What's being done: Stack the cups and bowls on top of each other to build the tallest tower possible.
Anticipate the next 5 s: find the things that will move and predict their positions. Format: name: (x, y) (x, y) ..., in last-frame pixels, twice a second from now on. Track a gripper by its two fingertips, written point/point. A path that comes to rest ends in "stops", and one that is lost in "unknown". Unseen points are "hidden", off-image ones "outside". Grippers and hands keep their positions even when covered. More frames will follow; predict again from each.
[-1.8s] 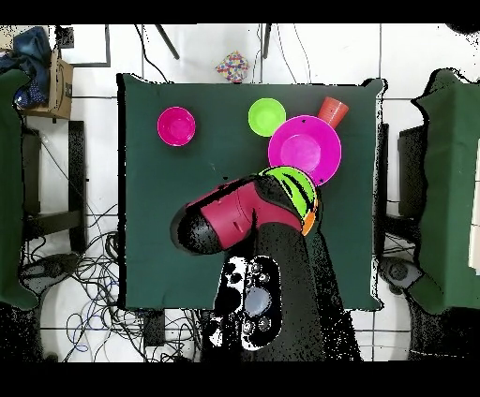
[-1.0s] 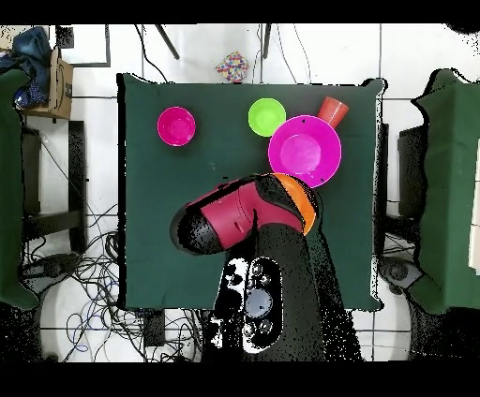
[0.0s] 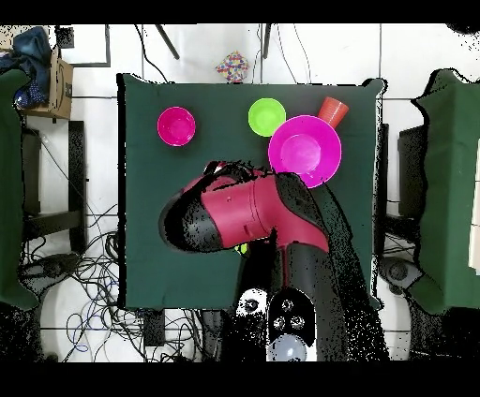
medium green bowl: (253, 225) (245, 229) (212, 263) (212, 266) (212, 266) hidden hidden hidden hidden hidden hidden
gripper: (244, 159)/(262, 164) (237, 155)/(255, 161) (228, 161)/(247, 169) (213, 157)/(232, 165) (207, 146)/(227, 154) (187, 133)/(207, 138) (171, 140)/(190, 143) (179, 144)/(197, 145) (199, 150)/(216, 151) (207, 155)/(224, 156) (206, 164)/(223, 165)

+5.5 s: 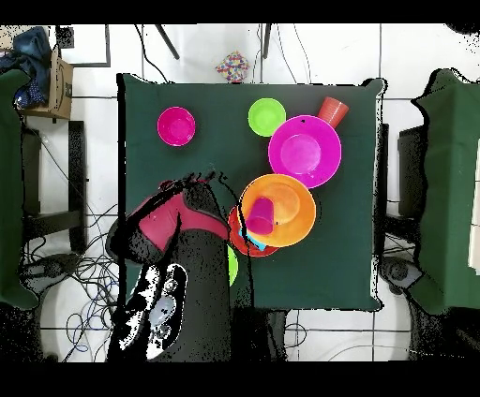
gripper: (196, 171)/(212, 170) (195, 175)/(210, 174) (206, 180)/(221, 178) (216, 186)/(230, 184) (214, 190)/(228, 188) (205, 182)/(219, 181) (200, 161)/(215, 162) (249, 187)/(263, 193) (234, 226)/(249, 231) (204, 219)/(219, 222) (191, 219)/(206, 221)

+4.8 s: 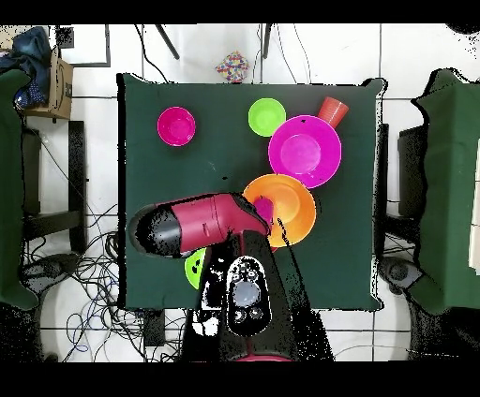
gripper: (194, 217)/(210, 220) (185, 225)/(200, 226) (178, 236)/(192, 236) (181, 242)/(195, 241) (186, 245)/(200, 243) (190, 244)/(203, 242) (196, 242)/(196, 242) (197, 242)/(197, 242) (193, 243)/(206, 241) (195, 244)/(208, 242) (198, 242)/(211, 240)

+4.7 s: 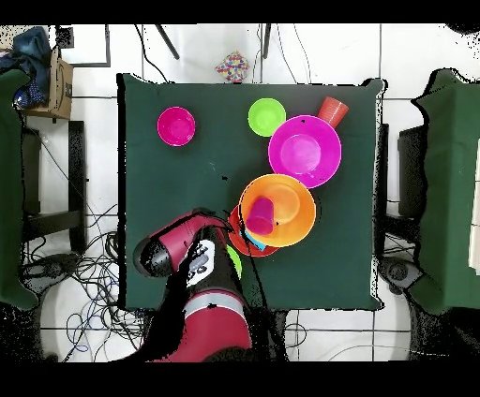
medium green bowl: (215, 269) (216, 270) (223, 281) (227, 276) (224, 277) hidden (224, 277) (224, 277) (224, 277) (224, 277) hidden
gripper: (196, 243)/(209, 241) (201, 242)/(214, 240) (213, 253)/(226, 254) (223, 255)/(236, 258) (228, 254)/(241, 258) (215, 241)/(228, 243) (196, 232)/(211, 229) (178, 233)/(191, 227) (183, 250)/(197, 251) (208, 248)/(221, 255) (217, 246)/(230, 254)

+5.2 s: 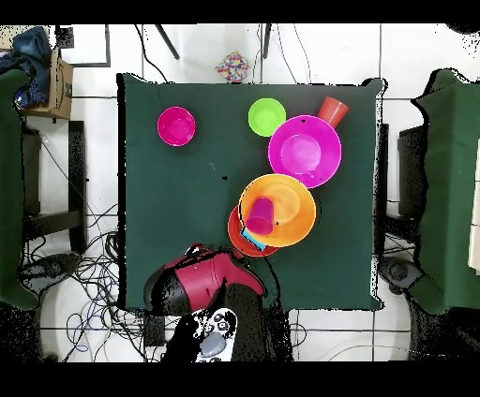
medium green bowl: hidden hidden (224, 277) hidden hidden (224, 277) (224, 277) (224, 277) (224, 277) (228, 276) (237, 274)
gripper: (217, 246)/(230, 253) (209, 237)/(223, 244) (200, 226)/(214, 232) (195, 228)/(210, 233) (192, 235)/(206, 239) (190, 242)/(204, 246) (197, 247)/(211, 250) (202, 252)/(215, 255) (206, 253)/(220, 256) (210, 251)/(222, 253) (217, 252)/(220, 253)

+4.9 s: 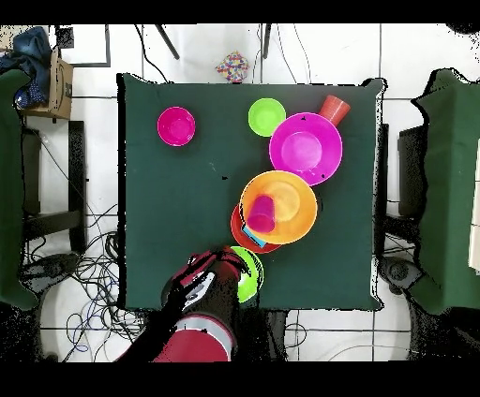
medium green bowl: (236, 274) (237, 274) (237, 273) (235, 270) (232, 258) (222, 246) (215, 235) (212, 237) (221, 239) (234, 228) (247, 213)
gripper: (217, 252)/(219, 252) (217, 252)/(220, 253) (219, 251)/(222, 251) (220, 248)/(221, 248) (211, 243)/(211, 243) (199, 232)/(199, 232) (189, 225)/(189, 225) (187, 224)/(187, 224) (195, 223)/(195, 223) (208, 215)/(208, 215) (225, 196)/(225, 196)

